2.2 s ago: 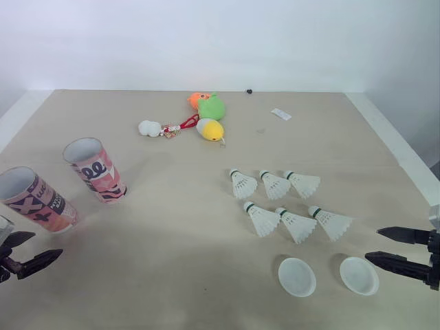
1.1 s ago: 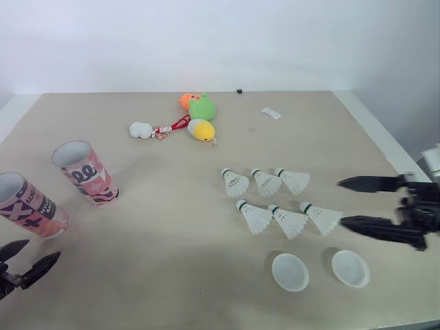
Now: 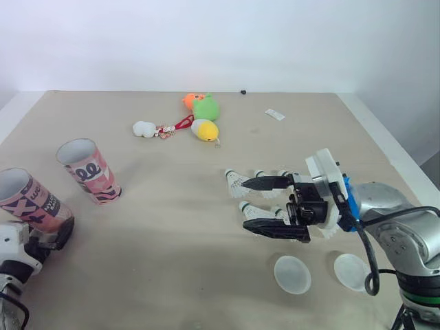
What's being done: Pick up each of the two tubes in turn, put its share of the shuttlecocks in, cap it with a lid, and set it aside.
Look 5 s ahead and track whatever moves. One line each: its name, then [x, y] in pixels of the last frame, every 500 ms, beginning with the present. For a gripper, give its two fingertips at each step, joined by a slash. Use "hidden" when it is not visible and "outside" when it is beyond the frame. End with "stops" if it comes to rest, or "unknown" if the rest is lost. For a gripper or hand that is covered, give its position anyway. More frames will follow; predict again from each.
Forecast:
pink tube with navy X pattern: [32, 202] [41, 212] [49, 221] [76, 223] [115, 225] [124, 237] [131, 233] [143, 225] [148, 219] [153, 219] [153, 219]
white shuttlecock with green band: [257, 217] [257, 218] [257, 218] [255, 218] [253, 217] [251, 217] [239, 213] [201, 200] [176, 209] hidden hidden
left gripper: [33, 216]/[73, 217] [34, 224]/[71, 235] [34, 231]/[70, 253] [56, 231]/[81, 258] [93, 231]/[102, 257] [100, 240]/[109, 266] [107, 237]/[116, 262] [120, 230]/[128, 255] [128, 224]/[136, 249] stops
right gripper: [241, 184]/[243, 225] [249, 202]/[247, 242] [257, 220]/[252, 260] [260, 226]/[246, 259] [258, 218]/[234, 238] [257, 221]/[238, 231] [246, 224]/[239, 226] [213, 210]/[210, 216] [192, 214]/[188, 229] [255, 196]/[234, 227] [291, 222]/[264, 242]

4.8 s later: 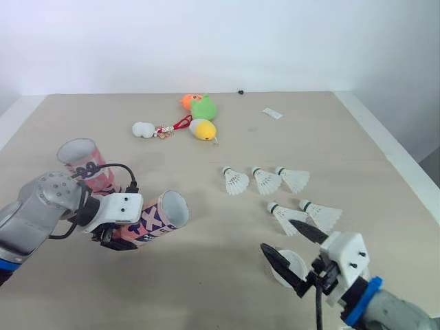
pink tube with navy X pattern: [153, 219] [153, 219] [153, 217] [154, 216] [154, 214] [153, 212] [152, 210] [151, 208] stops
pink tube with looping script: [89, 171] [89, 171] [88, 171] [87, 171] [86, 171] [84, 171] [82, 171] stops
white shuttlecock with green band: [287, 217] [288, 218] [265, 212] [236, 204] [207, 196] hidden hidden hidden hidden hidden hidden
white shuttlecock with green band: [234, 180] [236, 181] [235, 181] [235, 180] [234, 180] [233, 180] [232, 179] [231, 179] [223, 174] [202, 178] [182, 193]
left gripper: [130, 223]/[138, 247] [130, 223]/[138, 247] [130, 222]/[138, 246] [130, 221]/[138, 245] [130, 220]/[138, 244] [129, 217]/[137, 241] [128, 214]/[136, 238] [127, 211]/[135, 234] [127, 211]/[135, 235] [129, 211]/[137, 235] [132, 210]/[140, 233]
right gripper: [289, 220]/[261, 244] [296, 225]/[267, 238] [271, 219]/[249, 229] [238, 212]/[225, 219] [205, 204]/[201, 209] [205, 196]/[198, 201] [214, 188]/[201, 194] [222, 180]/[204, 186] [214, 176]/[207, 177] [198, 183]/[195, 186] [176, 201]/[173, 205]

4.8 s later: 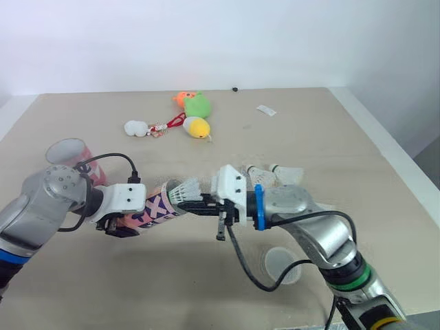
pink tube with navy X pattern: [153, 206] [153, 206] [154, 205] [166, 202] [190, 190] [199, 189] [196, 195] stops
white shuttlecock with green band: [182, 193] hidden hidden [188, 191] [196, 180] [199, 177] [196, 183] [196, 182] hidden hidden hidden
round white plastic lid: [283, 266] [283, 266] [283, 265] [284, 266] [283, 266] [281, 263] [274, 246] [237, 174] [204, 168] [200, 173] [198, 175]
left gripper: [131, 210]/[140, 234] [132, 210]/[140, 233] [132, 209]/[141, 232] [147, 207]/[155, 230] [178, 199]/[194, 219] [191, 198]/[213, 215] stops
right gripper: [180, 202]/[177, 206] [170, 199]/[167, 203] [159, 196]/[157, 200] [193, 183]/[191, 187] [254, 196]/[258, 221] [275, 223]/[280, 250] [266, 225]/[267, 237] [235, 153]/[234, 157] [200, 147]/[199, 153] [193, 156]/[193, 161] [190, 158]/[191, 163]

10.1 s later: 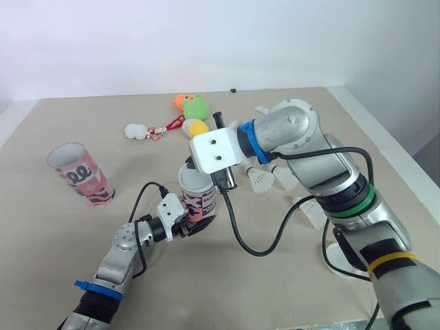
pink tube with navy X pattern: [198, 194] [198, 194] [195, 195] [193, 195] [197, 193] [197, 194] [198, 195] [198, 195] [196, 195] [194, 195] [205, 185]
pink tube with looping script: [81, 175] [81, 175] [78, 177] [78, 177] [79, 177] [80, 178] [81, 178] [78, 179] [71, 179] [64, 179] [65, 177]
round white plastic lid: [197, 177] [197, 178] [193, 178] [192, 179] [196, 177] [197, 179] [198, 180] [198, 181] [196, 180] [194, 180] [205, 167]
left gripper: [192, 199]/[216, 215] [191, 200]/[215, 216] [188, 199]/[212, 215] [187, 200]/[211, 216] [190, 200]/[214, 216] [190, 201]/[214, 217] [191, 201]/[214, 218] [189, 203]/[209, 223] [185, 207]/[199, 231] [181, 210]/[189, 238] [178, 192]/[187, 221]
right gripper: [185, 162]/[187, 166] [184, 164]/[186, 169] [181, 164]/[181, 170] [180, 166]/[181, 171] [170, 133]/[175, 173] [180, 153]/[183, 179] [189, 174]/[191, 185] [199, 186]/[197, 197] [208, 194]/[202, 213] [217, 201]/[206, 229] [223, 194]/[207, 220]

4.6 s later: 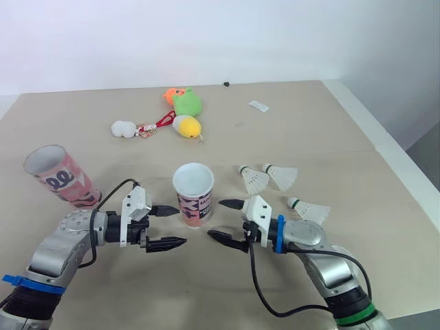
pink tube with navy X pattern: [194, 195] [208, 182] [221, 170] [368, 131] [412, 176] [414, 191] [407, 186] [414, 193] [410, 192] stops
pink tube with looping script: [63, 179] [65, 177] [68, 174] [69, 175] [72, 176] [75, 176] [68, 179] [75, 174] [76, 173] [75, 168] [77, 162]
round white plastic lid: [193, 179] [208, 164] [223, 148] [389, 105] [436, 154] [439, 171] [430, 166] [439, 173] stops
left gripper: [180, 210]/[187, 240] [177, 187]/[187, 216] [174, 164]/[187, 192] [228, 142]/[244, 173] [247, 153]/[263, 185] [246, 159]/[261, 191] [210, 164]/[228, 188] [104, 195]/[142, 195] [74, 190]/[110, 188] [77, 181]/[111, 178] [80, 175]/[109, 174]
right gripper: [219, 202]/[207, 232] [224, 192]/[207, 217] [229, 181]/[208, 202] [354, 153]/[326, 154] [399, 189]/[372, 186] [404, 214]/[376, 210] [395, 175]/[353, 177] [233, 172]/[217, 202] [217, 173]/[204, 206] [215, 175]/[203, 207] [224, 176]/[209, 205]

